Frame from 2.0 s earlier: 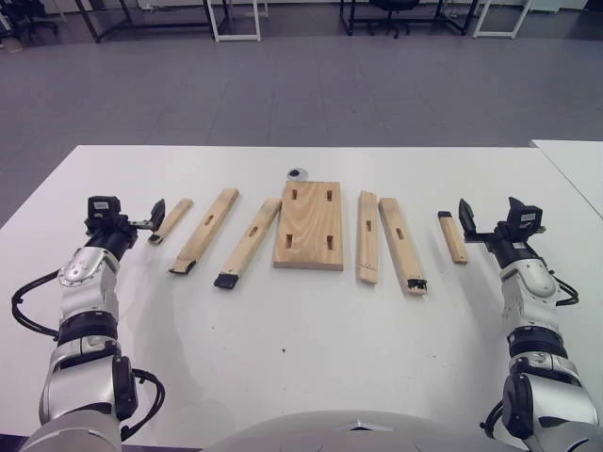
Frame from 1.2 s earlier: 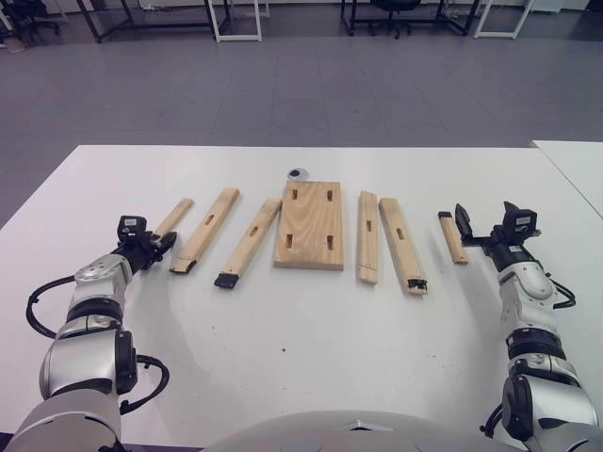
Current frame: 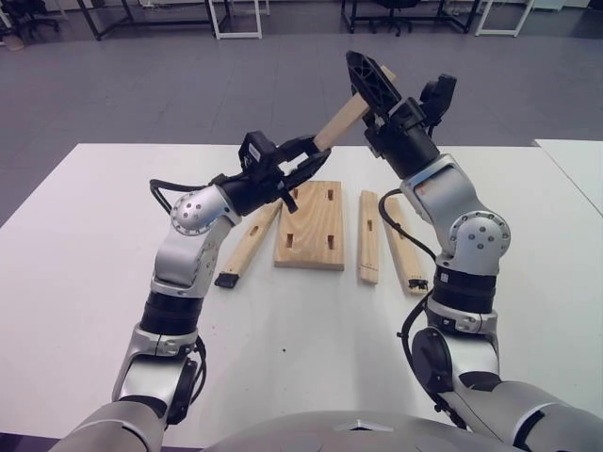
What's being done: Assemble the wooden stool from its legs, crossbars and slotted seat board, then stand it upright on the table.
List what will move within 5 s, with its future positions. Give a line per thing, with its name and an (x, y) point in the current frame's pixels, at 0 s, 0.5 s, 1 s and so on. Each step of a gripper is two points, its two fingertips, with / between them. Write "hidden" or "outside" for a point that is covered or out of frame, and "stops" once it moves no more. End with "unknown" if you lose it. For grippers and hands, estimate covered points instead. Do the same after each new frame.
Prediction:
short wooden crossbar: (352, 110) (375, 143) (397, 175) (395, 203) (392, 205) (384, 206) (386, 206) (380, 199) (369, 189) (358, 179) (340, 182)
plain wooden leg: (367, 236) (367, 236) (367, 236) (367, 236) (374, 238) (379, 237) (381, 237) (371, 228) (354, 213) (337, 197) (315, 195)
left gripper: (316, 137)/(331, 151) (304, 142)/(322, 159) (293, 148)/(313, 167) (277, 151)/(301, 171) (279, 154)/(302, 174) (284, 161)/(305, 182) (295, 169)/(311, 190) (298, 172)/(312, 188) (296, 171)/(309, 179) (294, 171)/(306, 170) (283, 172)/(293, 167)
right gripper: (349, 52)/(367, 57) (379, 102)/(394, 107) (410, 152)/(422, 156) (403, 184)/(415, 187) (397, 185)/(410, 187) (382, 189)/(398, 193) (372, 216)/(394, 213) (363, 226)/(387, 218) (354, 223)/(377, 211) (346, 221)/(367, 205) (337, 229)/(359, 208)

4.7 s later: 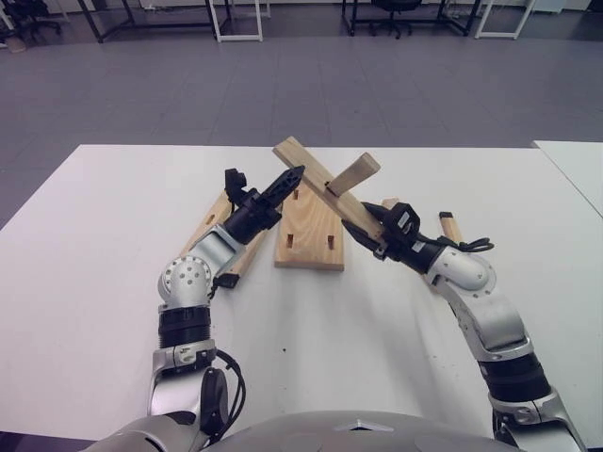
short wooden crossbar: (353, 175) (332, 187) (308, 195) (284, 195) (300, 198) (298, 201) (295, 201) (293, 203) (295, 208) (298, 213) (306, 214)
plain wooden leg: (330, 191) (306, 198) (277, 203) (244, 201) (255, 197) (251, 196) (249, 196) (247, 196) (250, 198) (254, 200) (263, 198)
left gripper: (293, 170)/(304, 166) (276, 173)/(285, 168) (252, 175)/(261, 170) (217, 175)/(232, 169) (236, 171)/(252, 165) (237, 171)/(252, 166) (232, 171)/(248, 167) (230, 172)/(246, 168) (235, 174)/(251, 172) (241, 176)/(257, 175) (252, 174)/(268, 175)
right gripper: (342, 220)/(363, 202) (334, 235)/(356, 212) (331, 247)/(354, 220) (347, 246)/(374, 225) (357, 248)/(383, 229) (329, 255)/(350, 231) (331, 256)/(352, 231) (332, 256)/(354, 232) (331, 256)/(353, 231) (330, 256)/(352, 231) (332, 248)/(354, 223)

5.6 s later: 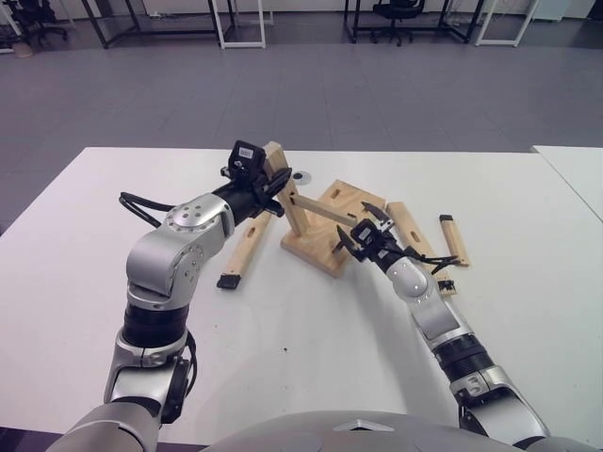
short wooden crossbar: (324, 211) (327, 212) (329, 213) (346, 233) (359, 249) (354, 247) (342, 240) (330, 233) stops
plain wooden leg: (286, 189) (291, 190) (295, 191) (302, 212) (308, 229) (303, 229) (290, 232) (278, 234) stops
slotted wooden seat board: (334, 228) (340, 231) (346, 234) (352, 249) (357, 260) (351, 257) (336, 250) (320, 242) stops
black-tipped wooden leg: (249, 242) (249, 242) (249, 242) (249, 242) (248, 242) (251, 225) (281, 145) (311, 64) (339, 83) (388, 111) (402, 207)
left gripper: (275, 164)/(291, 169) (279, 169)/(298, 180) (282, 169)/(306, 184) (247, 206)/(277, 221) (221, 237)/(254, 252) (232, 231)/(257, 242) (250, 163)/(275, 178) (267, 94)/(293, 114) (294, 101)/(317, 126) (270, 96)/(294, 126) (266, 99)/(304, 132)
right gripper: (337, 225)/(362, 202) (328, 232)/(352, 207) (321, 238)/(344, 212) (334, 259)/(353, 229) (355, 272)/(371, 240) (393, 239)/(411, 214) (368, 148)/(386, 137) (344, 56)/(360, 59) (366, 21)/(383, 25) (418, 63)/(433, 68) (427, 168)/(440, 172)

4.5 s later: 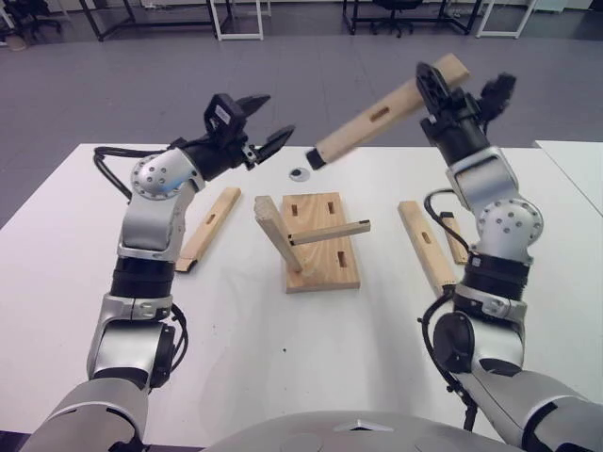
short wooden crossbar: (330, 233) (330, 233) (342, 231) (349, 231) (350, 231) (350, 232) (349, 233) (347, 233) (351, 227) (350, 228) (347, 230)
plain wooden leg: (278, 234) (278, 234) (293, 236) (302, 237) (302, 237) (303, 237) (303, 238) (301, 238) (305, 233) stops
black-tipped wooden leg: (388, 111) (402, 207) (395, 219) stops
left gripper: (270, 96)/(294, 126) (266, 99)/(304, 132) (276, 119)/(313, 148) (286, 125)/(321, 154) (297, 124)/(333, 158) (302, 125)/(336, 161) (298, 127)/(332, 163) (295, 125)/(329, 163) (298, 119)/(333, 154) (293, 115)/(330, 145) (284, 113)/(324, 139)
right gripper: (418, 63)/(433, 68) (427, 168)/(440, 172) (404, 183)/(420, 187) (392, 181)/(410, 186) (392, 183)/(411, 189) (387, 191)/(414, 193) (380, 201)/(416, 196) (378, 199)/(413, 193) (385, 177)/(409, 173) (377, 198)/(405, 193) (368, 219)/(399, 212)

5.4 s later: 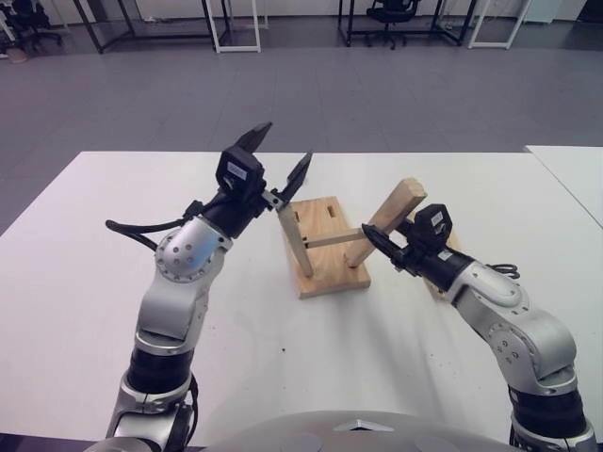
short wooden crossbar: (339, 236) (327, 242) (320, 237) (304, 253) (289, 269) (290, 248) (299, 206) (320, 186) (334, 177) stops
plain wooden leg: (295, 238) (280, 237) (272, 230) (259, 233) (246, 237) (278, 214) (317, 178) (351, 172) (371, 172) stops
slotted wooden seat board: (326, 248) (319, 249) (317, 246) (315, 262) (314, 277) (332, 282) (339, 267) (332, 257) (328, 253) stops
black-tipped wooden leg: (385, 222) (377, 230) (369, 229) (349, 256) (328, 284) (295, 275) (274, 222) (288, 186) (300, 169) stops
short wooden crossbar: (453, 237) (453, 237) (453, 237) (453, 237) (453, 237) (453, 237) (453, 237) (453, 237) (451, 237) (403, 194) (330, 137)
left gripper: (272, 122)/(312, 151) (239, 0)/(293, 37) (259, 110)/(295, 130) (215, 150)/(250, 171) (172, 190)/(204, 211) (230, 242)/(248, 267) (238, 230)/(253, 258) (240, 218)/(262, 242) (255, 215)/(280, 236) (284, 173)/(306, 186) (304, 113)/(322, 112)
right gripper: (362, 225)/(392, 217) (417, 67)/(436, 51) (360, 160)/(374, 150) (335, 205)/(344, 186) (309, 249)/(315, 222) (372, 279)/(374, 255) (400, 245)/(410, 226) (424, 223)/(444, 212) (444, 228)/(464, 222) (400, 204)/(416, 195) (328, 154)/(345, 136)

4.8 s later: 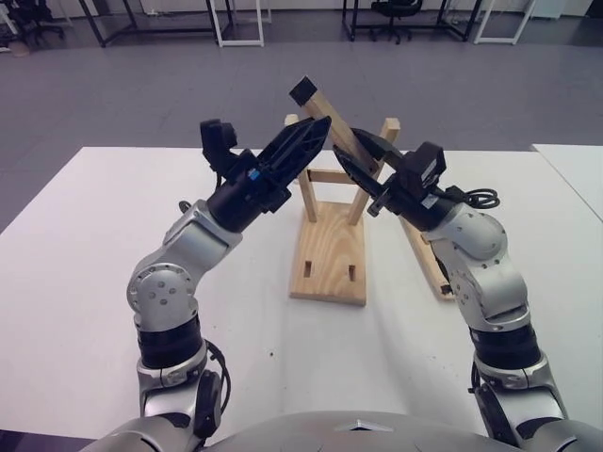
short wooden crossbar: (335, 129) (322, 149) (283, 167) (236, 183) (190, 200) (186, 201) (196, 201) (201, 205) (199, 205) (189, 185) (156, 102)
wooden leg with black edge: hidden hidden hidden hidden (206, 231) (196, 234) (203, 233) (207, 235) (205, 236) (205, 215) (213, 132)
left gripper: (315, 118)/(331, 117) (287, 107)/(308, 106) (251, 124)/(269, 124) (212, 149)/(227, 149) (173, 173)/(185, 174) (176, 177)/(187, 178) (189, 177)/(200, 180) (199, 222)/(217, 227) (189, 233)/(212, 243) (183, 225)/(204, 235) (175, 159)/(204, 175)
right gripper: (334, 146)/(351, 129) (319, 166)/(336, 146) (325, 195)/(341, 173) (336, 225)/(353, 203) (347, 255)/(364, 233) (349, 255)/(366, 233) (349, 251)/(366, 229) (338, 250)/(354, 228) (340, 250)/(356, 229) (356, 215)/(374, 201) (355, 99)/(376, 104)

